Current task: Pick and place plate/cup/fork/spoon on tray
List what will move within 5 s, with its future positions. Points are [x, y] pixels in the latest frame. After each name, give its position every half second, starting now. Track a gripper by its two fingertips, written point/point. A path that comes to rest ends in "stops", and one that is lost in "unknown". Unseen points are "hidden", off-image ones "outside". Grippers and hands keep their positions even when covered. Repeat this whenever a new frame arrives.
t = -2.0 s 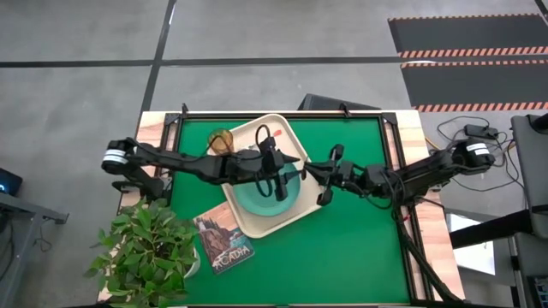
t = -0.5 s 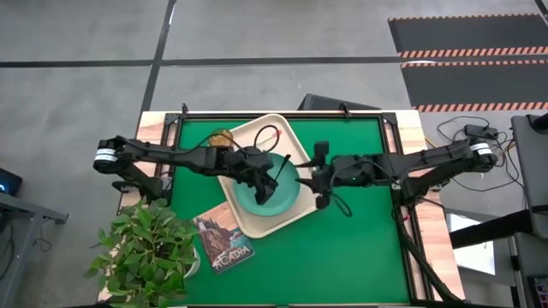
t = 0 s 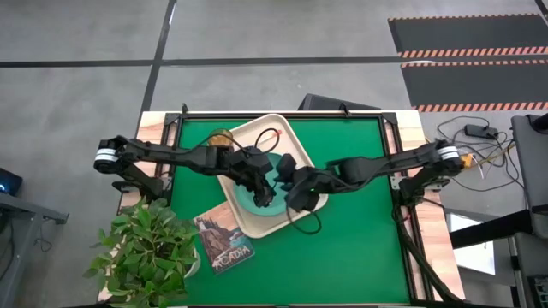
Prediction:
black spoon: [276, 182] [273, 187] [275, 188] [280, 193] [287, 209] stops
robot's left gripper: [276, 194]/[276, 194] [272, 197]/[272, 197] [272, 196]/[272, 197] [270, 186]/[271, 192] [269, 167]/[269, 175] [269, 166]/[269, 174] [269, 165]/[269, 173] [269, 165]/[270, 173] [270, 164]/[270, 173] [261, 176]/[259, 185] [218, 165]/[216, 175]
robot's right gripper: [280, 184]/[276, 178] [276, 180]/[273, 176] [277, 179]/[277, 178] [286, 184]/[286, 184] [291, 209]/[291, 208] [294, 213]/[294, 213] [294, 215]/[294, 214] [291, 212]/[290, 210] [291, 211]/[288, 204] [295, 204]/[293, 200] [319, 182]/[319, 180]

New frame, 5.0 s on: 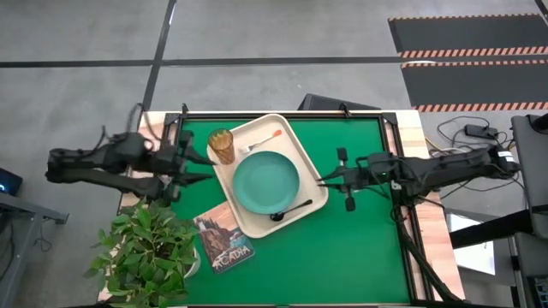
robot's left gripper: [218, 165]/[216, 175] [196, 170]/[194, 178] [203, 180]/[203, 181] [215, 191]/[215, 191] stops
robot's right gripper: [319, 182]/[319, 180] [340, 179]/[340, 177] [354, 180]/[354, 178] [358, 181]/[358, 179] [350, 188]/[350, 186] stops

